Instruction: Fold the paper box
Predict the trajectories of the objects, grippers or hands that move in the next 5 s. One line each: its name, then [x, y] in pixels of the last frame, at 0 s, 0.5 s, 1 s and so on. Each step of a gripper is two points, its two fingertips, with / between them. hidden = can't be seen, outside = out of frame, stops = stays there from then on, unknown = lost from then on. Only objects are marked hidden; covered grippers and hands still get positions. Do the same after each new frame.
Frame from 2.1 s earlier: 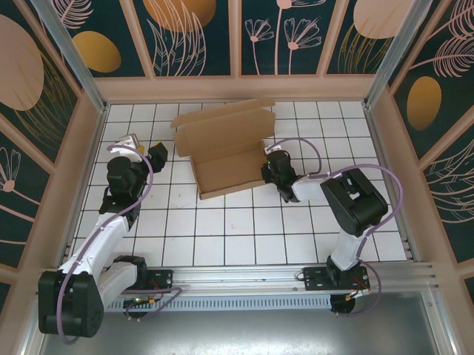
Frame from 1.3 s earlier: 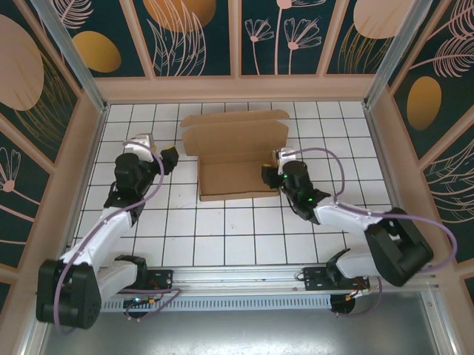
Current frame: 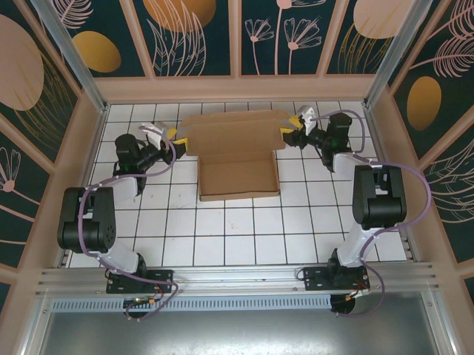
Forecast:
brown cardboard box: [236, 154] [236, 153] [234, 153] [230, 153] [227, 154] [226, 163] [226, 172] [226, 179] [229, 181] stops
robot's left gripper: [176, 131]/[186, 139] [191, 136]/[196, 141] [190, 134]/[190, 135] [184, 132]/[190, 132] [185, 136]/[189, 136] [182, 144]/[190, 142] [181, 155]/[193, 153] [180, 156]/[191, 154] [181, 161]/[193, 163] [190, 162]/[192, 162] [190, 165]/[191, 165]
robot's right gripper: [281, 129]/[289, 120] [275, 133]/[277, 131] [269, 135]/[270, 134] [260, 133]/[263, 132] [265, 133]/[266, 133] [261, 142]/[264, 142] [262, 149]/[265, 149] [267, 158]/[268, 158] [270, 158]/[270, 158] [275, 156]/[276, 156] [274, 161]/[274, 161]

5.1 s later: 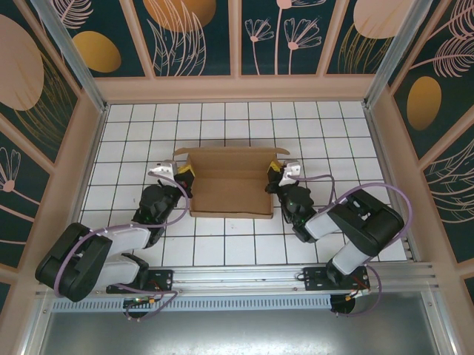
robot's left gripper: [190, 166]/[190, 166] [185, 166]/[185, 166] [182, 166]/[183, 166] [182, 166]/[182, 166] [184, 165]/[184, 165] [185, 164]/[185, 164] [186, 163]/[186, 163] [185, 163]/[185, 163] [185, 172]/[185, 172] [183, 182]/[183, 182] [180, 184]/[181, 184]
robot's right gripper: [273, 162]/[274, 162] [271, 158]/[274, 158] [267, 164]/[274, 160] [269, 165]/[274, 162] [267, 161]/[270, 159] [268, 158]/[271, 156] [270, 155]/[270, 155] [264, 161]/[264, 161] [266, 171]/[266, 171] [263, 184]/[263, 184] [260, 187]/[267, 184]

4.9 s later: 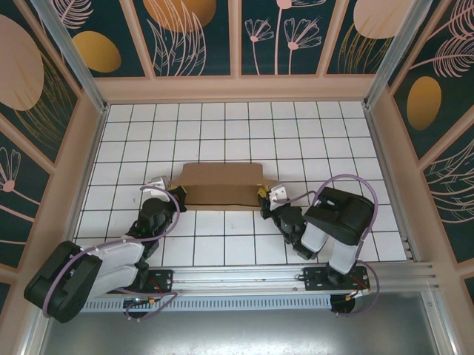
brown cardboard box: [223, 186] [224, 178] [231, 170] [234, 169] [235, 167] [234, 166] [235, 166] [239, 166] [241, 166] [244, 166] [246, 166]
robot's left gripper: [181, 185]/[181, 185] [182, 180]/[182, 180] [192, 174]/[192, 174] [199, 177]/[199, 177] [193, 180]/[201, 180] [172, 180]/[179, 178] [188, 156]/[196, 153] [188, 165]/[196, 162] [200, 177]/[210, 170] [207, 177]/[216, 170] [211, 177]/[217, 170]
robot's right gripper: [261, 188]/[265, 186] [269, 188]/[278, 184] [301, 154]/[308, 153] [261, 140]/[262, 140] [252, 155]/[254, 154] [257, 162]/[257, 162] [255, 166]/[261, 164] [262, 149]/[279, 148] [274, 157]/[290, 161] [270, 160]/[285, 164] [271, 161]/[283, 164]

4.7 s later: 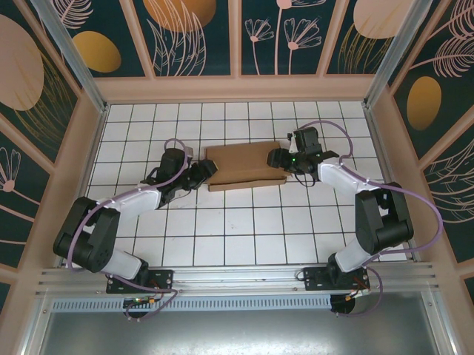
brown cardboard box: [245, 166] [246, 166] [246, 167] [248, 168] [247, 169] [244, 173] [241, 177] stops
robot's left gripper: [208, 175]/[217, 168] [210, 179]/[216, 173] [202, 185]/[211, 179] [192, 177]/[204, 172] [198, 180]/[211, 175] [192, 175]/[204, 170] [201, 159]/[202, 159] [204, 174]/[210, 173] [196, 176]/[206, 174] [201, 169]/[203, 168] [202, 168]/[203, 168]
robot's right gripper: [270, 160]/[284, 164] [271, 163]/[281, 166] [273, 168]/[282, 170] [274, 168]/[290, 170] [276, 172]/[291, 174] [271, 176]/[284, 178] [272, 179]/[287, 181] [272, 171]/[286, 172] [273, 173]/[287, 174] [280, 168]/[294, 173] [273, 172]/[286, 180]

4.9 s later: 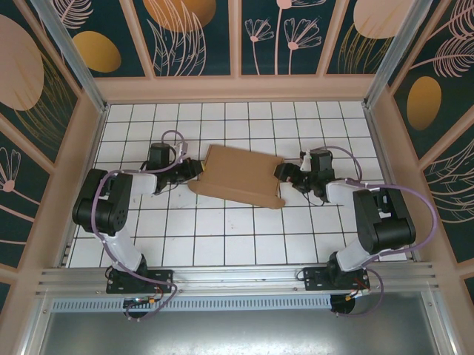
robot's right gripper: [275, 172]/[288, 179] [271, 172]/[281, 181] [277, 169]/[291, 180] [251, 162]/[268, 155] [240, 188]/[248, 170] [243, 183]/[246, 174] [238, 167]/[250, 153] [277, 153]/[296, 155] [284, 164]/[299, 173] [279, 173]/[291, 184] [274, 174]/[278, 182]

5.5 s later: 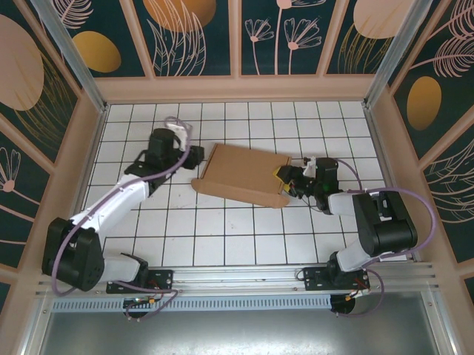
brown cardboard box: [245, 175] [244, 175] [236, 172] [229, 173] [226, 172] [225, 171] [230, 175] [237, 185] [240, 183] stops
robot's left gripper: [190, 147]/[201, 149] [216, 173]/[224, 186] [219, 179]/[223, 193] [217, 177]/[218, 192] [216, 173]/[216, 186] [216, 171]/[215, 180] [221, 173]/[221, 184] [228, 180]/[229, 191] [233, 174]/[234, 184] [237, 173]/[240, 190] [239, 159]/[245, 184]
robot's right gripper: [275, 173]/[278, 180] [274, 172]/[277, 179] [268, 171]/[270, 179] [262, 171]/[265, 178] [260, 171]/[262, 179] [259, 169]/[261, 184] [291, 156]/[300, 172] [300, 149]/[316, 162] [284, 155]/[300, 164] [277, 159]/[294, 167] [278, 165]/[293, 171]

